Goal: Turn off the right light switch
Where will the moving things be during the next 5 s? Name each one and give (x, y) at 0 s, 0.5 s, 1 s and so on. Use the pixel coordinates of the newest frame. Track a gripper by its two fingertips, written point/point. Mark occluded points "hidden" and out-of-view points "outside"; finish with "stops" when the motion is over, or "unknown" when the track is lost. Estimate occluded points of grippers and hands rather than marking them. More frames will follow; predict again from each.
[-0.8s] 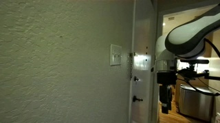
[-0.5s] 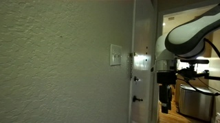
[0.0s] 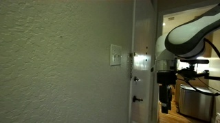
gripper: (168, 110)/(165, 114) (168, 110)/(165, 113) (159, 97)/(155, 100) (148, 81)/(143, 84) (144, 74)/(139, 76) (144, 74)/(139, 77) (141, 66)/(135, 68) (133, 57)/(129, 57) (126, 52)/(124, 52) (121, 51)/(120, 51) (121, 55)/(120, 55)

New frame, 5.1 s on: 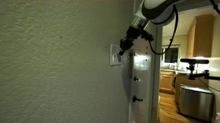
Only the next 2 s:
gripper: (121, 55)/(120, 55) (121, 60)/(121, 60) (124, 61)/(124, 61) (136, 70)/(134, 71) (144, 81)/(140, 84)

